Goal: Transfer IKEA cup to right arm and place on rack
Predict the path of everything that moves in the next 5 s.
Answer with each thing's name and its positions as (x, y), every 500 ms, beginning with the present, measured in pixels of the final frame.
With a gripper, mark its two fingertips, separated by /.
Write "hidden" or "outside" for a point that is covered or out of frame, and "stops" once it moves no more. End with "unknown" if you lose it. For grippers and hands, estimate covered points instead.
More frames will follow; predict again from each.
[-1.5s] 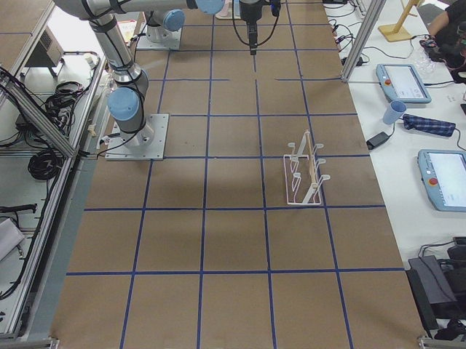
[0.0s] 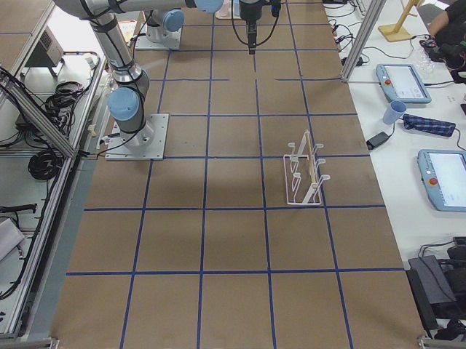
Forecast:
robot's left gripper: outside outside outside outside (247, 11)/(247, 11) (242, 15)/(242, 15) stops
robot's right gripper: (252, 39)/(253, 54) (247, 36)/(245, 54) (245, 30)/(236, 51) (250, 20)/(236, 43) (255, 8)/(239, 29) (250, 6)/(233, 25) (246, 10)/(228, 26) (249, 1)/(230, 17) outside/(230, 15) stops

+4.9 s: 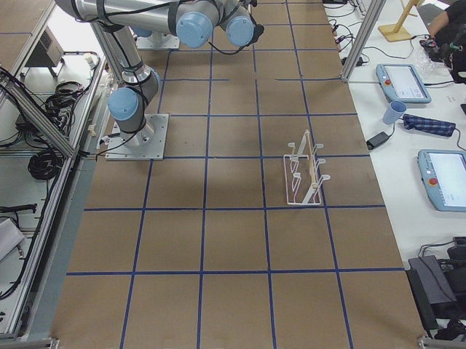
yellow cup: hidden hidden hidden hidden hidden hidden hidden hidden hidden (264, 92) (278, 111)
robot's left gripper: (242, 13)/(241, 13) (242, 13)/(242, 13) (242, 13)/(242, 12) (242, 13)/(242, 12) (243, 17)/(241, 10) (244, 22)/(239, 0) (246, 18)/outside (250, 17)/outside (252, 22)/(250, 7) (255, 23)/(254, 21) outside/(255, 1)
robot's right gripper: outside/(228, 15) outside/(231, 15) outside/(234, 13) outside/(236, 12) (249, 0)/(236, 13) (249, 1)/(237, 14) (251, 4)/(240, 18) (253, 28)/(244, 43) (257, 61)/(251, 75) (273, 81)/(271, 94) (292, 101)/(290, 114)

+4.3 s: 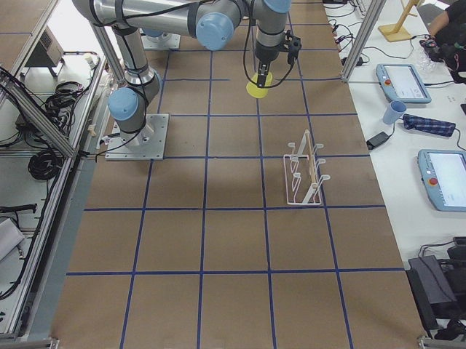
yellow cup: (258, 85) (273, 104) (287, 123) (294, 136) (294, 143) (291, 148) (288, 153) stops
robot's left gripper: (254, 26)/(252, 19) (257, 7)/(255, 11) outside outside outside stops
robot's right gripper: (264, 74)/(261, 87) (286, 93)/(285, 106) (295, 115)/(294, 128) (298, 126)/(297, 139) (297, 132)/(296, 145) (297, 134)/(298, 149) (294, 120)/(294, 139) (273, 89)/(273, 108) (255, 67)/(255, 85) (244, 39)/(247, 55) (247, 30)/(251, 44)

